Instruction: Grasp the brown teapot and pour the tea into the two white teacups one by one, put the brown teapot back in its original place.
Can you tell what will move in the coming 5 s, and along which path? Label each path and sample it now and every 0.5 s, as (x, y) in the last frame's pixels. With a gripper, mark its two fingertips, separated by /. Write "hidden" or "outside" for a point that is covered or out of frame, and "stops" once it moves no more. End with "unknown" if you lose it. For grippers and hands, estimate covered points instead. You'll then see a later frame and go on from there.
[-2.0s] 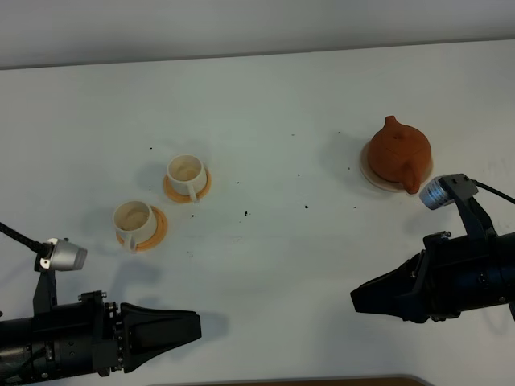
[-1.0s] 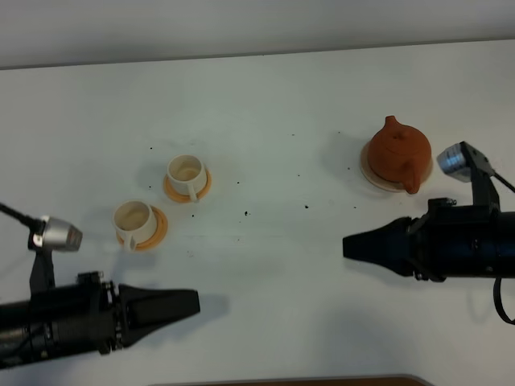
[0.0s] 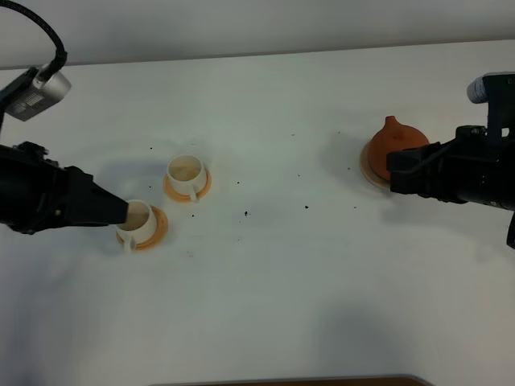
right gripper: (387, 159)/(391, 184) (399, 131)/(396, 160) (395, 130)/(393, 158) (393, 130)/(392, 159) (391, 131)/(392, 159) (388, 130)/(390, 158) (383, 109)/(388, 138) (379, 76)/(385, 105) (376, 89)/(389, 105) (399, 155)/(417, 155) (402, 167)/(430, 159)

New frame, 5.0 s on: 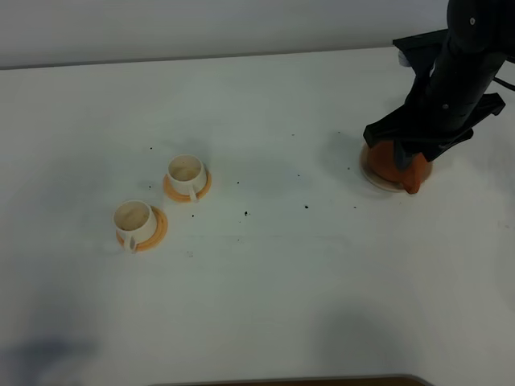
right gripper: (402, 167)/(430, 159) (401, 164)/(429, 155) (399, 166)/(427, 157) (395, 168)/(424, 161) (400, 171)/(428, 164) (400, 180)/(428, 173) (404, 182)/(431, 173) (403, 187)/(431, 179) (403, 180)/(429, 173) (412, 180)/(426, 176) (414, 180)/(426, 177)

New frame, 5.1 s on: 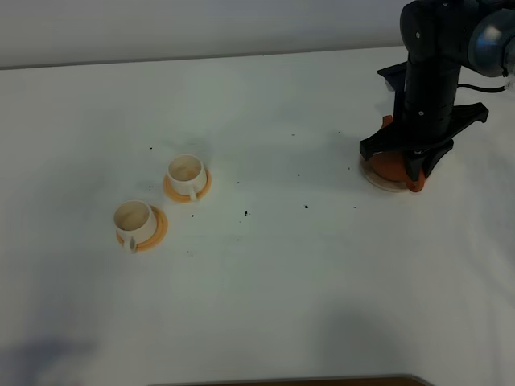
brown teapot: (399, 152) (396, 145) (387, 125) (341, 97) (293, 110) (258, 139) (243, 150) (233, 149) stops
right gripper: (414, 180)/(426, 177) (414, 172)/(426, 168) (406, 152)/(418, 148) (366, 126)/(375, 121) (322, 135)/(330, 130) (288, 157)/(295, 151) (275, 163)/(280, 156) (264, 160)/(268, 153) (263, 158)/(266, 150) (263, 152)/(265, 143) (262, 147)/(262, 139)

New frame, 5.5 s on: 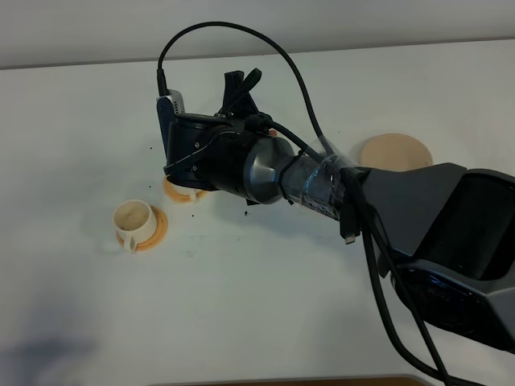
brown teapot: (227, 150) (221, 144) (220, 136) (218, 131) (213, 133) (213, 133) (212, 129) (214, 127) (217, 124) stops
right gripper: (262, 142)/(260, 134) (256, 134)/(254, 127) (255, 124)/(251, 116) (253, 117)/(249, 109) (249, 117)/(244, 109) (249, 112)/(243, 105) (247, 104)/(241, 97) (248, 100)/(241, 93) (250, 95)/(244, 89) stops

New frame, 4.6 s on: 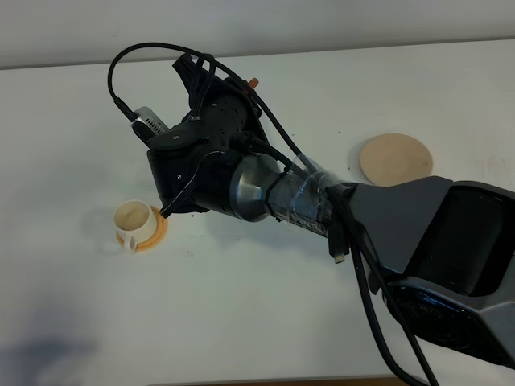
brown teapot: (217, 124) (216, 123) (215, 129) (221, 139) (229, 147) (226, 164) (223, 171) (208, 173) (180, 183) (170, 197) (168, 193)
right gripper: (250, 95)/(244, 89) (249, 94)/(243, 88) (250, 103)/(244, 97) (257, 119)/(252, 112) (267, 136)/(265, 128) (259, 170)/(262, 162) (255, 183)/(261, 176) (242, 186)/(247, 178) (217, 190)/(220, 181) (206, 193)/(206, 184) (207, 183)/(204, 175)

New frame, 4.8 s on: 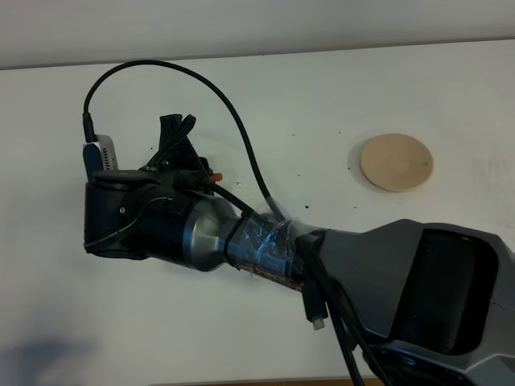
brown teapot: (170, 195) (165, 190) (167, 177) (163, 184) (163, 181) (163, 181) (160, 174) (156, 169) (156, 165) (156, 162) (154, 160)
right gripper: (209, 183)/(207, 175) (204, 182)/(200, 174) (203, 169)/(198, 161) (196, 172)/(191, 164) (195, 167)/(187, 160) (192, 164)/(184, 158) (186, 156)/(178, 150) (182, 149)/(173, 144) (179, 144)/(170, 138) (176, 141)/(167, 136) (173, 139)/(164, 134)

